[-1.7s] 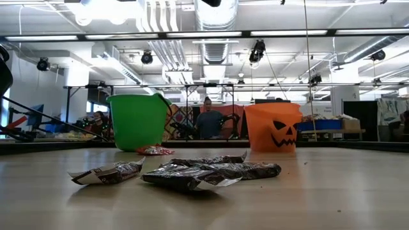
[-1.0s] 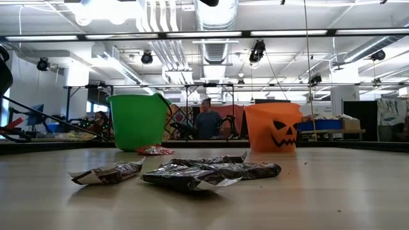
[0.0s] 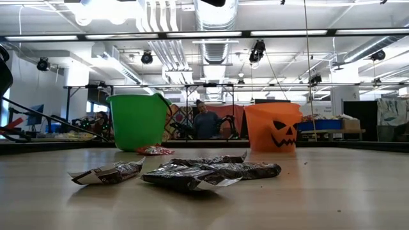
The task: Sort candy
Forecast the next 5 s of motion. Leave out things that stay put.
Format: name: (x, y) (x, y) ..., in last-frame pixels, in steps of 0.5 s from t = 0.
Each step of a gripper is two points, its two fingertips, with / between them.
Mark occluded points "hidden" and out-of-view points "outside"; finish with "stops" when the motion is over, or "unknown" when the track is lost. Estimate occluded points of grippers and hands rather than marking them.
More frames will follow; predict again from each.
brown chocolate bar: (208, 161) (208, 161) (208, 161) (208, 161) (208, 161) (208, 161) (198, 162) (190, 164) (188, 148) (186, 132) (200, 143)
brown chocolate bar: (236, 171) (236, 171) (236, 171) (236, 171) (236, 171) (236, 171) (244, 173) (251, 176) stops
robot's right gripper: outside outside outside outside outside/(214, 10) (218, 42)/(210, 62) (233, 159)/(218, 160) (225, 170)/(213, 168) (212, 165)/(210, 165) (203, 116)/(203, 116) (163, 45)/(163, 45)

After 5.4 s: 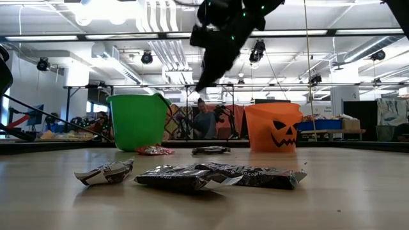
brown chocolate bar: (211, 150) (211, 150) (210, 150) (208, 123) (174, 65) (152, 54) hidden hidden hidden hidden hidden
robot's right gripper: (195, 89)/(195, 89) (208, 137)/(205, 138) (215, 156)/(213, 156) (214, 148)/(214, 149) (159, 44)/(160, 45) (150, 60)/(151, 61) (153, 83)/(156, 85) (156, 88)/(164, 94) (170, 59)/(178, 69) (175, 91)/(183, 101) (176, 105)/(188, 111)

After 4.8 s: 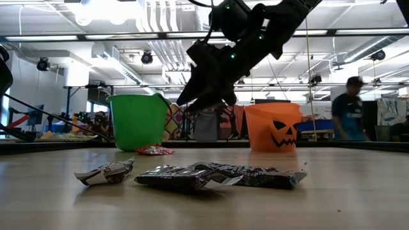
red wrapped candy: (155, 150) (155, 150) (155, 150) (156, 144) (151, 120) hidden hidden hidden hidden hidden hidden
robot's right gripper: (178, 105)/(188, 112) (156, 118)/(170, 124) (144, 149)/(160, 150) (154, 155)/(161, 154) (149, 109)/(151, 111) outside outside outside outside outside outside

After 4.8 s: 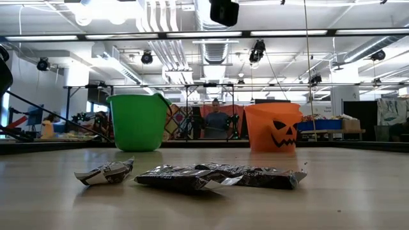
brown chocolate bar: (251, 176) (251, 176) (251, 176) (250, 176) (249, 176) (248, 176) (241, 174) (231, 169) (221, 164) (198, 119) (171, 64)
robot's right gripper: outside outside (226, 2)/(234, 32) (240, 64)/(248, 87) (281, 174)/(268, 171) (269, 157)/(264, 160) (263, 168)/(258, 169) (252, 192)/(250, 185) (243, 183)/(243, 182) (206, 105)/(207, 106) (171, 58)/(172, 60)

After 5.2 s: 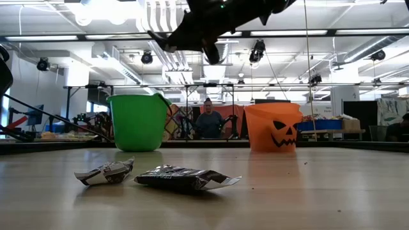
brown chocolate bar: (161, 42) (165, 53) (163, 75) (158, 86) hidden hidden hidden hidden hidden hidden hidden
robot's left gripper: outside outside outside outside outside outside outside (163, 4)/outside (140, 63)/(145, 55) (133, 81)/(141, 76) (117, 127)/(126, 124)
robot's right gripper: (165, 48)/(166, 49) (169, 55)/(169, 56) (166, 75)/(167, 76) (163, 90)/(164, 91) (161, 90)/(166, 93) (179, 53)/(185, 60) outside outside outside outside outside

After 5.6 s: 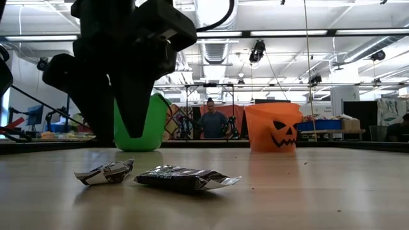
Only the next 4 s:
brown and white chocolate bar: (106, 173) (106, 173) (106, 173) (106, 173) (106, 173) (110, 170) (125, 167) stops
robot's left gripper: (108, 142)/(133, 135) (114, 143)/(139, 138) (105, 145)/(132, 138) (105, 156)/(134, 149) (102, 171)/(127, 165) (118, 164)/(127, 163) (133, 145)/(133, 145) (142, 105)/(143, 105) (112, 148)/(144, 146)

